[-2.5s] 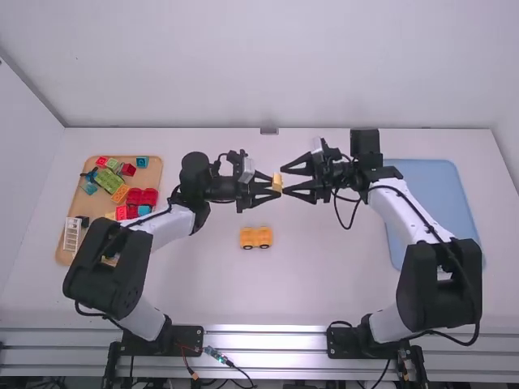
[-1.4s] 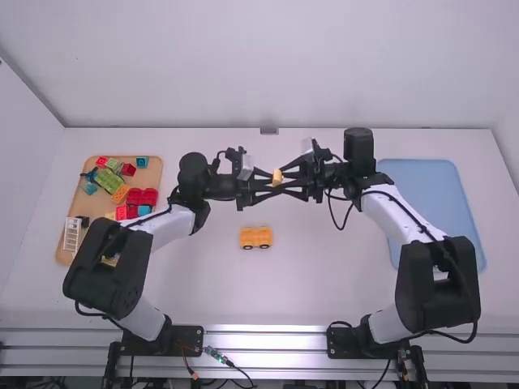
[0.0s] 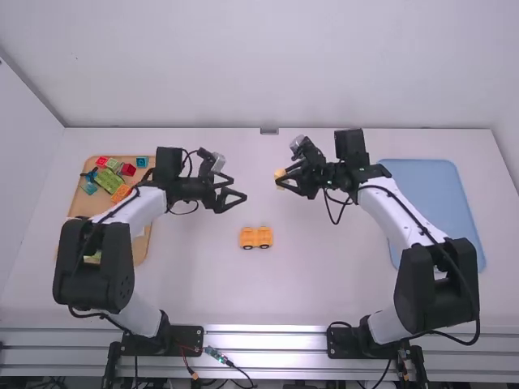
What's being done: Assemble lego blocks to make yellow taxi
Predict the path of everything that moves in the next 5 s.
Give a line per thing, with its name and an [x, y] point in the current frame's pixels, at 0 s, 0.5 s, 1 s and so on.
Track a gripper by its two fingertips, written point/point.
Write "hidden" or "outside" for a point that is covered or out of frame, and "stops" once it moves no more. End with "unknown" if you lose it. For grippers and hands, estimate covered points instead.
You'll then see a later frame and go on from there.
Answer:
small yellow lego block: [281, 178] [269, 190] [254, 201] [230, 215] [218, 229] [219, 233] [220, 238] [221, 239] stops
robot's left gripper: [235, 180]/[247, 196] [205, 163]/[221, 189] [173, 179]/[182, 207] [168, 181]/[172, 216] [168, 180]/[173, 216] [147, 181]/[157, 215] [144, 182]/[156, 216] [144, 182]/[157, 216] [145, 182]/[157, 216] [145, 182]/[157, 216] [155, 183]/[166, 217]
robot's right gripper: [277, 181]/[281, 175] [268, 192]/[272, 184] [257, 206]/[258, 198] [226, 223]/[226, 215] [220, 232]/[221, 224] [216, 241]/[216, 233] [217, 240]/[218, 232] [218, 239]/[219, 232] [222, 244]/[223, 231] [223, 245]/[225, 216] [235, 205]/[237, 177]

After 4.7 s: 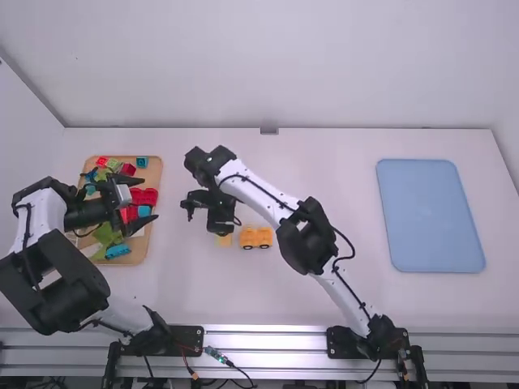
robot's left gripper: [145, 181]/[157, 215] [173, 183]/[179, 219] [187, 181]/[191, 216] [187, 181]/[191, 216] [209, 197]/[206, 233] [219, 218]/[219, 252] [218, 216]/[224, 248] [230, 222]/[232, 250] [229, 227]/[229, 252] stops
robot's right gripper: [223, 233]/[225, 204] [247, 179]/[254, 152] [261, 166]/[273, 138] [276, 165]/[297, 144] [274, 225]/[282, 192] [275, 243]/[280, 209] [267, 250]/[269, 217] stops

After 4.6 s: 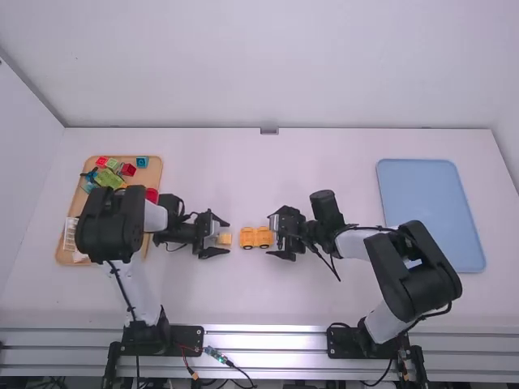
small yellow lego block: [224, 239] [224, 239] [224, 238] [224, 237] [224, 234] [224, 234] [224, 234] [227, 231] [238, 232] [244, 232] [246, 233]
robot's left gripper: [230, 226]/[230, 251] [231, 228]/[230, 248] [231, 233]/[230, 246] [231, 234]/[231, 243] [231, 230]/[230, 239] [231, 231]/[230, 239] [231, 231]/[230, 239] [234, 227]/[233, 236] [245, 222]/[244, 231] [252, 228]/[252, 237] [252, 228]/[252, 237]
robot's right gripper: [267, 251]/[268, 218] [267, 251]/[268, 218] [267, 251]/[268, 218] [267, 251]/[268, 218] [261, 247]/[264, 215] [252, 249]/[254, 221] [253, 243]/[255, 226] stops

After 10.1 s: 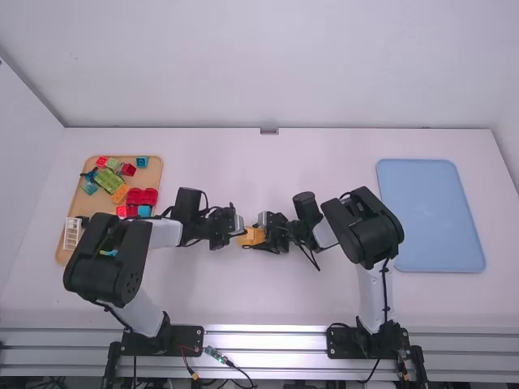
robot's left gripper: [247, 232]/[247, 232] [251, 235]/[251, 235] [253, 234]/[253, 234] [252, 235]/[252, 235] [250, 236]/[250, 236] [236, 201]/[238, 215] [217, 167]/[234, 197] [161, 147]/[190, 161] [123, 160]/[154, 156] [121, 164]/[151, 157] [104, 175]/[135, 163]
robot's right gripper: [253, 245]/[254, 227] [253, 245]/[254, 227] [253, 245]/[254, 227] [253, 245]/[254, 227] [252, 246]/[253, 228] [253, 246]/[254, 226] [255, 248]/[258, 219] [279, 245]/[287, 218] [294, 235]/[305, 206] [304, 202]/[320, 174] [307, 192]/[327, 166]

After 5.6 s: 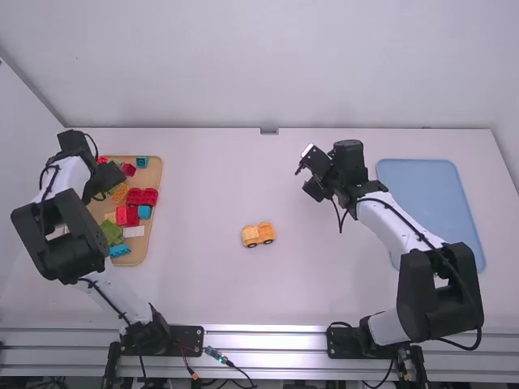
robot's left gripper: [90, 198]/[118, 180] [99, 217]/[120, 203] [93, 221]/[120, 205] [92, 219]/[112, 206] [99, 219]/[113, 212] [99, 224]/[111, 218] [95, 218]/[108, 212] [98, 221]/[112, 214] [100, 222]/[114, 216] [103, 220]/[111, 217] [100, 213]/[111, 208]

